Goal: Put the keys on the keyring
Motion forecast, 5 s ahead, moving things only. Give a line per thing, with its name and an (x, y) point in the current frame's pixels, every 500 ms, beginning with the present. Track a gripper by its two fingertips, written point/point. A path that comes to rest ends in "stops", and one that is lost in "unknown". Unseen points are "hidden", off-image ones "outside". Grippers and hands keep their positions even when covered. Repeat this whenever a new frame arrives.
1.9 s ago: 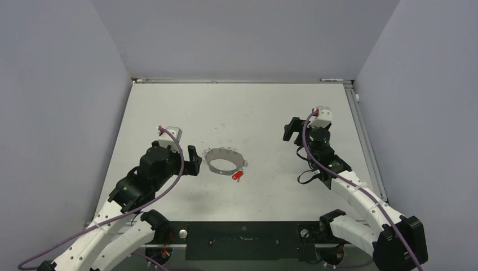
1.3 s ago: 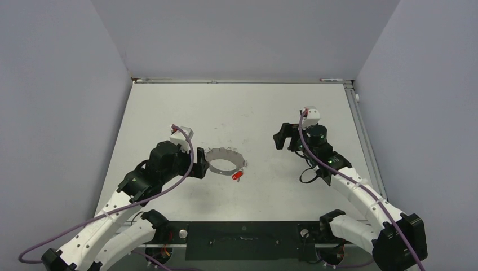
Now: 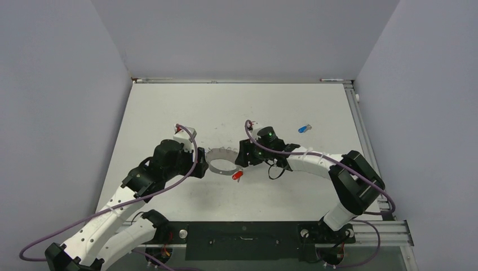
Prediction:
robot's left gripper: (189, 160)/(207, 165) (188, 160)/(207, 165) (188, 160)/(207, 165) (188, 160)/(206, 164) (189, 159)/(206, 163) (208, 165)/(224, 171) (234, 161)/(246, 166) (242, 165)/(250, 170) (244, 166)/(249, 169) stops
robot's right gripper: (236, 163)/(245, 159) (234, 162)/(243, 158) (236, 163)/(244, 159) (238, 167)/(244, 164) (237, 164)/(243, 161) (264, 142)/(273, 141) (273, 143)/(282, 141) stops

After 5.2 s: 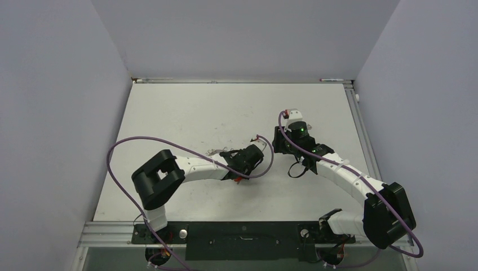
large flat metal keyring: (226, 162) (226, 161) (227, 159) hidden (240, 177) (240, 184) (240, 190) (238, 191) (235, 193) (228, 196) (228, 198)
key with red tag: (239, 178) (238, 178) (236, 179) hidden hidden hidden (226, 186) (225, 187) (223, 189) hidden hidden
robot's left gripper: (243, 168)/(246, 170) (245, 169)/(246, 169) (244, 167)/(245, 168) (247, 166)/(248, 167) (242, 170)/(243, 172) (232, 172)/(233, 174) (231, 177)/(231, 179) (230, 178)/(231, 179) (230, 179)/(231, 181) (230, 183)/(230, 185) (229, 186)/(230, 188)
robot's right gripper: (273, 144)/(283, 142) (273, 144)/(282, 142) (272, 144)/(281, 143) (269, 141)/(277, 138) (263, 148)/(269, 140) (247, 177)/(247, 164) (233, 182)/(232, 173) (231, 179)/(231, 175) (232, 180)/(231, 177) (231, 185)/(230, 180) (230, 188)/(229, 184)

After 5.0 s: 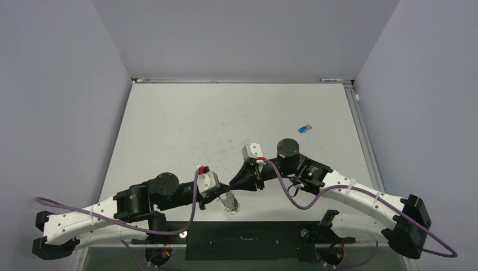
robot's left gripper: (229, 187)/(230, 189) (231, 194)/(231, 196) (231, 191)/(234, 204) (223, 175)/(230, 199) (226, 181)/(230, 193) (227, 184)/(229, 193) (231, 191)/(232, 193) (230, 191)/(231, 193) (230, 190)/(230, 192) (229, 189)/(230, 191) (227, 185)/(229, 193)

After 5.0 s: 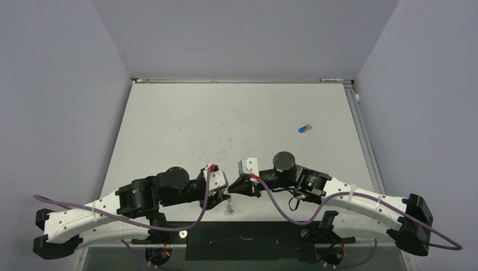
large flat metal keyring: (229, 201) (229, 200) (230, 197) (234, 188) (244, 170) (270, 145) (299, 119) (313, 115) (316, 118) (287, 131) (272, 138)
key with red tag: hidden hidden (231, 189) hidden hidden hidden hidden hidden hidden hidden (273, 138)
key with blue tag: (305, 129) (305, 129) (305, 129) (305, 129) (305, 129) hidden hidden (304, 129) (301, 131) (290, 139) hidden
robot's left gripper: (226, 181)/(230, 195) (216, 165)/(228, 193) (209, 158)/(223, 184) (200, 146)/(220, 162) (198, 143)/(201, 138) (212, 133)/(211, 129) (234, 129)/(233, 124) (240, 125)/(235, 120) (243, 126)/(237, 120) (229, 132)/(230, 126) (210, 143)/(230, 139)
robot's right gripper: (228, 191)/(228, 189) (232, 190)/(232, 187) (231, 190)/(231, 188) (235, 181)/(236, 178) (244, 161)/(245, 159) (277, 128)/(280, 127) (312, 103)/(315, 103) (322, 102)/(324, 102) (308, 110)/(310, 110) (286, 122)/(289, 121) (280, 124)/(282, 124)

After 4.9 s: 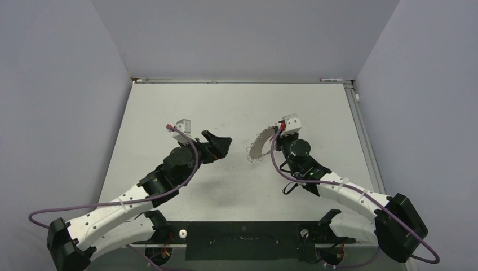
large flat metal keyring: (265, 144) (305, 115) (325, 120) (335, 122) (338, 123) (340, 125) (339, 125) (343, 126) (337, 126) (322, 124) (293, 130)
key with blue tag: hidden (294, 145) (294, 145) (294, 145) (293, 146) (293, 147) (294, 147) (290, 150) (276, 158) hidden hidden
robot's left gripper: (212, 142)/(230, 138) (216, 145)/(239, 148) (252, 131)/(272, 135) (274, 134)/(292, 136) (282, 142)/(295, 143) (286, 141)/(293, 141) (290, 141)/(293, 141) (291, 142)/(293, 142) (273, 152)/(274, 152) (248, 156)/(250, 156) (225, 169)/(226, 169)
robot's right gripper: (276, 128)/(278, 127) (314, 103)/(317, 103) (339, 109)/(342, 110) (348, 111)/(351, 111) (351, 111)/(353, 112) (351, 112)/(354, 113) (350, 112)/(353, 113) (350, 112)/(353, 113) (347, 112)/(350, 112) (327, 110)/(330, 110) (292, 109)/(294, 108)

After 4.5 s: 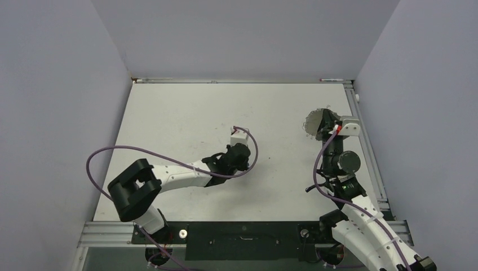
large flat metal keyring: (320, 124) (291, 131) (266, 141) (252, 154) (247, 159) (250, 157) stops
robot's left gripper: (245, 157)/(247, 158) (224, 169)/(226, 169) (216, 176)/(218, 176) (208, 176)/(220, 178) (207, 174)/(216, 175) (210, 175)/(215, 176) (211, 174)/(214, 174) (212, 172)/(216, 172) (215, 170)/(216, 170) (217, 168)/(219, 169) (211, 169)/(216, 170)
robot's right gripper: (325, 110)/(327, 110) (289, 110)/(291, 109) (264, 131)/(266, 129) (253, 143)/(255, 141) (253, 146)/(254, 143) stops

